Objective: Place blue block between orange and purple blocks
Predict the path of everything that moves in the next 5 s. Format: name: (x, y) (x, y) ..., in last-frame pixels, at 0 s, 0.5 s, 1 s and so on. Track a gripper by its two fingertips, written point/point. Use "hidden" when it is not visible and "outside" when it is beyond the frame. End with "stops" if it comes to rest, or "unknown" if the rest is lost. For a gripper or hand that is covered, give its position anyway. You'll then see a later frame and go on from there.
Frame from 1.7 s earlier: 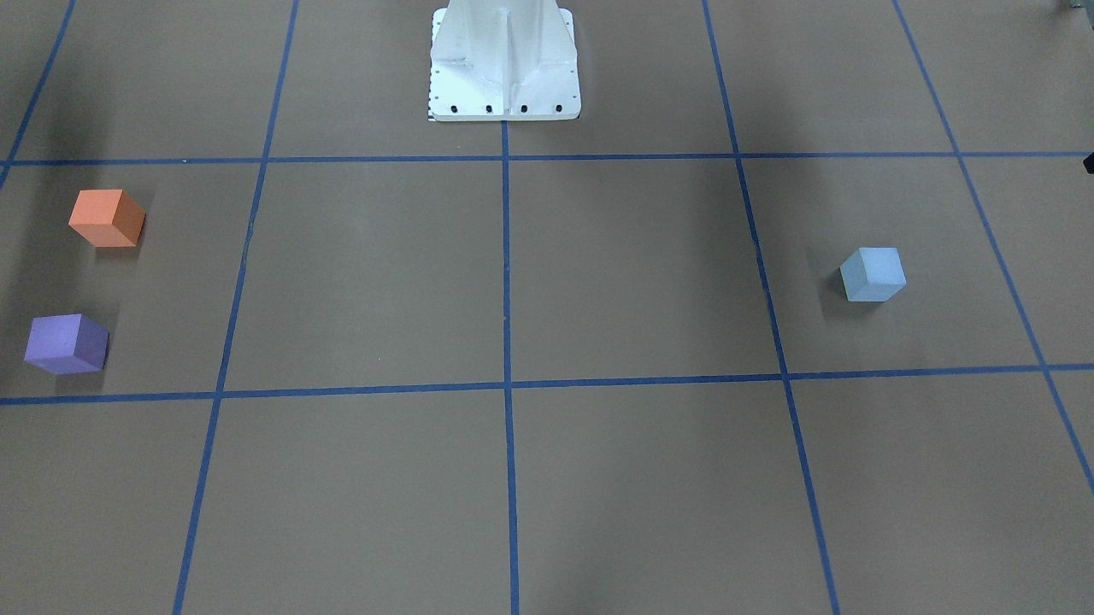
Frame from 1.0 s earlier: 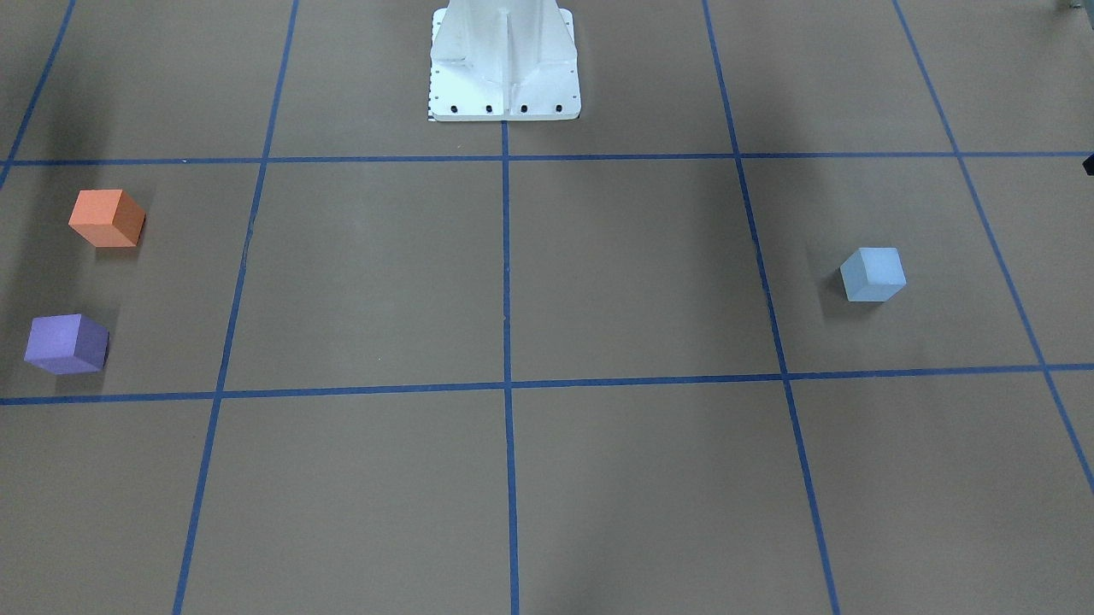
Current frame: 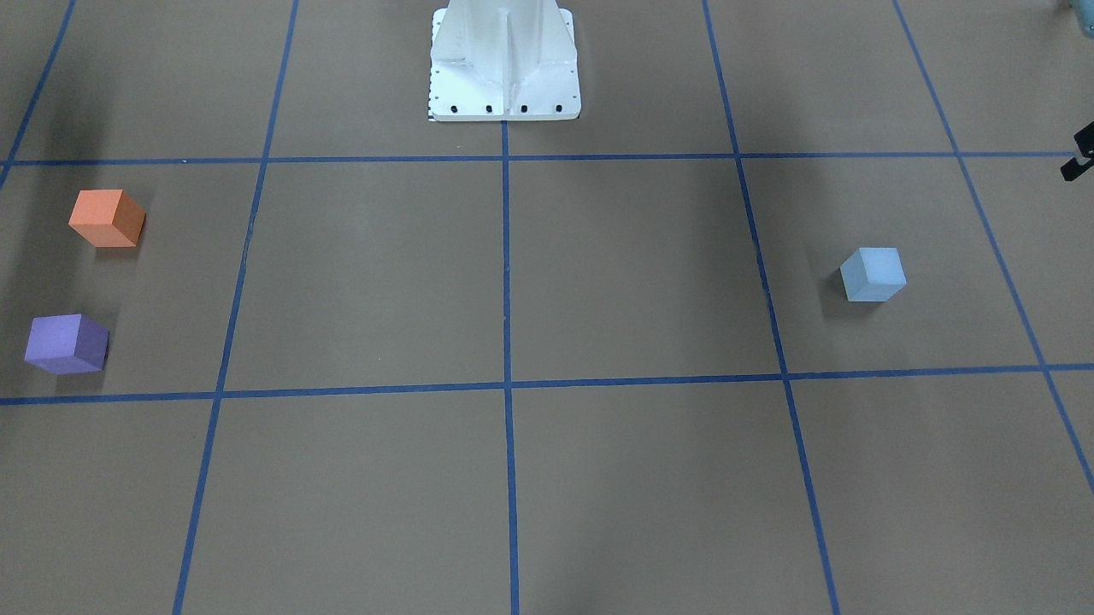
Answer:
light blue block: (872, 275) (872, 275) (872, 275) (872, 275) (872, 275) (872, 275) (869, 276) (865, 277) (857, 274) (746, 239) (609, 231)
robot's left gripper: outside/(1064, 178) (1025, 217)/(966, 211) (959, 259)/(899, 260) (937, 268)/(879, 271) (911, 262)/(854, 262) (897, 260)/(841, 259) (897, 261)/(841, 260) (896, 263)/(840, 263) (872, 264)/(838, 262) (800, 233)/(763, 229) (573, 212)/(540, 209)

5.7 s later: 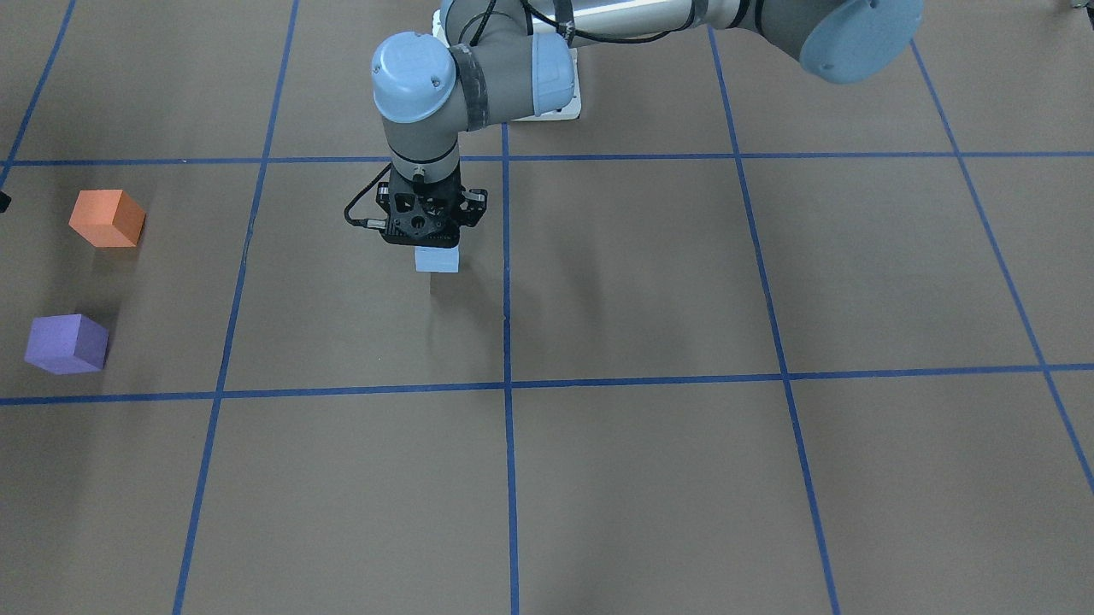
light blue block: (438, 249) (435, 260) (431, 267) (428, 268) (426, 268) (426, 268) (426, 268) (426, 268) (384, 270) (334, 273) (280, 275)
robot's left gripper: (453, 234)/(422, 231) (446, 250)/(415, 247) (456, 254)/(404, 249) (484, 261)/(420, 257) (640, 265)/(577, 266) (691, 258)/(629, 261) stops
robot's right gripper: (6, 210)/outside (112, 232)/(59, 247) (236, 249)/(182, 257) (343, 252)/(290, 254) (428, 247)/(374, 237) (459, 262)/(407, 249) (454, 267)/(401, 253) (452, 270)/(398, 257) (453, 271)/(402, 259) (424, 271)/(392, 263) (303, 275)/(271, 268)

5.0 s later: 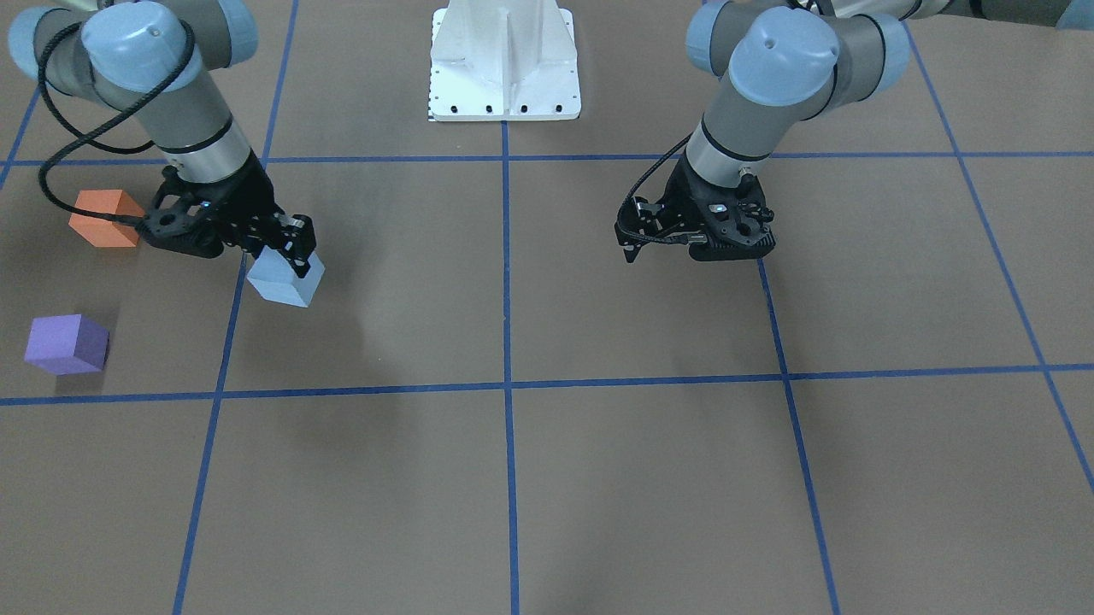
light blue block: (285, 275) (179, 267) (104, 261) (92, 261) (84, 265) (82, 268) stops
robot's left gripper: (691, 255)/(630, 258) (690, 255)/(629, 258) (688, 253)/(627, 256) (687, 252)/(625, 255) (686, 253)/(625, 256) (686, 253)/(625, 256) (686, 252)/(624, 254) (685, 251)/(623, 253) (684, 249)/(622, 251) (698, 241)/(636, 241) (815, 238)/(750, 233)
robot's right gripper: (310, 275)/(278, 268) (174, 274)/(140, 268) (126, 258)/(93, 252) (110, 263)/(77, 257) (103, 266)/(70, 260) (102, 269)/(69, 262) (103, 273)/(69, 266) (109, 273)/(62, 263) (115, 265)/(53, 255) (51, 253)/outside outside

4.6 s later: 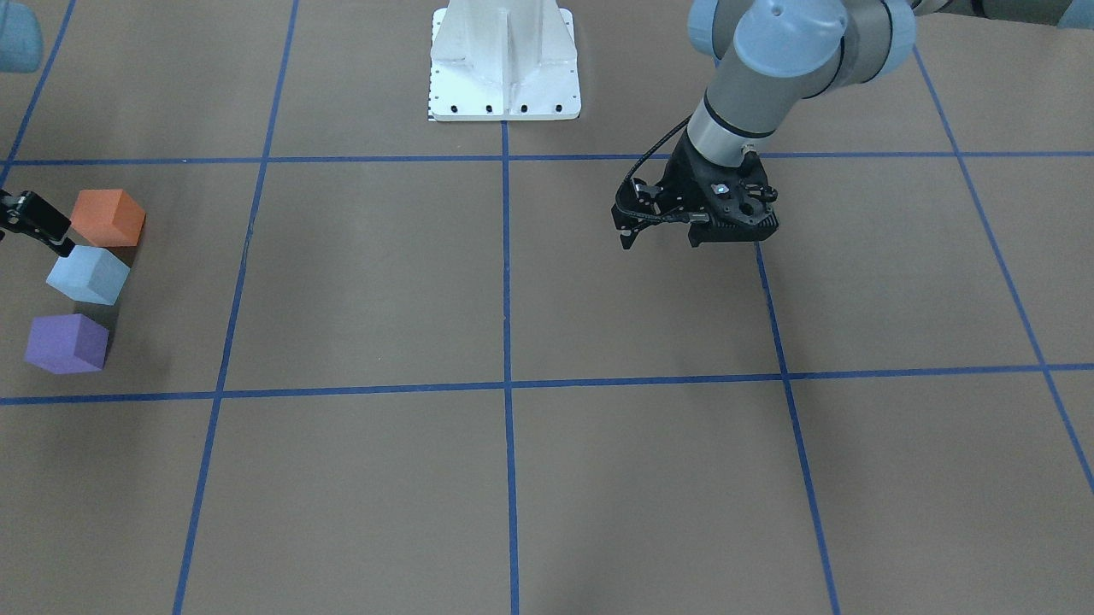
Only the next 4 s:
robot's left gripper: (707, 239)/(644, 239) (835, 239)/(769, 234) (1060, 234)/(984, 222) outside outside stops
robot's right gripper: (37, 253)/outside outside outside outside outside outside outside outside outside

